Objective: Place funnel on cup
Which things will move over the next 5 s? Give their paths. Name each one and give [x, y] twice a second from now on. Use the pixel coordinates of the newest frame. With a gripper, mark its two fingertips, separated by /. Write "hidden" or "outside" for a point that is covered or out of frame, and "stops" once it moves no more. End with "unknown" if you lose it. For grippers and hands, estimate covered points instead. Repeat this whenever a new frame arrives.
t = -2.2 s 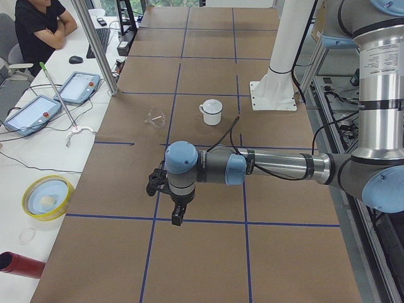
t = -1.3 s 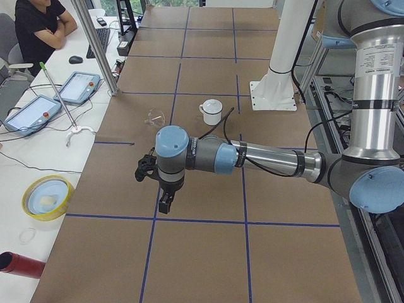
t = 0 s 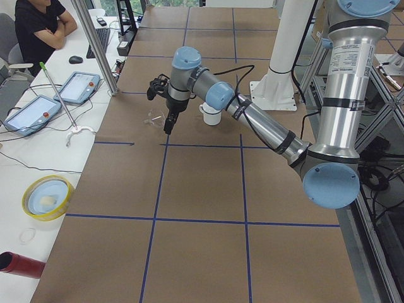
white round lid: [213, 105] [213, 105] [213, 105] [213, 105] [213, 105] [213, 105] [213, 103] [213, 102] [210, 108] [206, 119] [205, 128]
robot's left gripper: [168, 133]/[176, 118] [183, 121]/[187, 106] [199, 111]/[199, 98] [209, 105]/[206, 93] [214, 106]/[211, 96] [215, 107]/[212, 99] [214, 105]/[213, 101] [215, 101]/[214, 97] [210, 97]/[209, 93] [207, 114]/[207, 109] [206, 131]/[205, 126]

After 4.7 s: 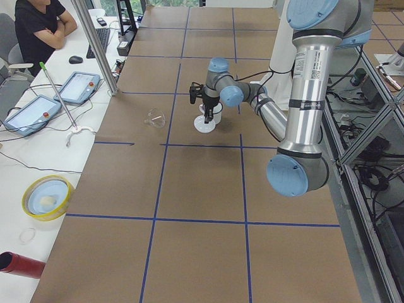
white round lid: [205, 124] [205, 132] stops
clear funnel: [155, 118] [155, 118] [155, 118] [155, 118] [155, 118] [155, 118] [155, 118] [155, 118] [154, 114] [161, 108] [183, 100]
robot's left gripper: [206, 124]/[206, 119] [207, 133]/[207, 128] [205, 131]/[204, 126] [203, 135]/[202, 125] [187, 127]/[186, 114] [166, 113]/[164, 101] [158, 114]/[151, 102] [155, 118]/[149, 107] [152, 113]/[151, 111] [154, 99]/[153, 97] [171, 85]/[170, 83]

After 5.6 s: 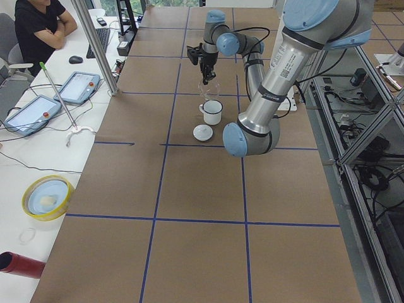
clear funnel: [209, 90] [212, 93] [214, 97] [216, 100] [214, 104] stops
robot's left gripper: [206, 85]/[205, 84] [215, 94]/[214, 93] [217, 97]/[216, 96] [215, 97]/[215, 96] [215, 96]/[214, 94] [215, 91]/[213, 83] [198, 80]/[197, 70] [165, 92]/[170, 80] [146, 143]/[154, 127] [152, 202]/[162, 182] [171, 227]/[178, 204]

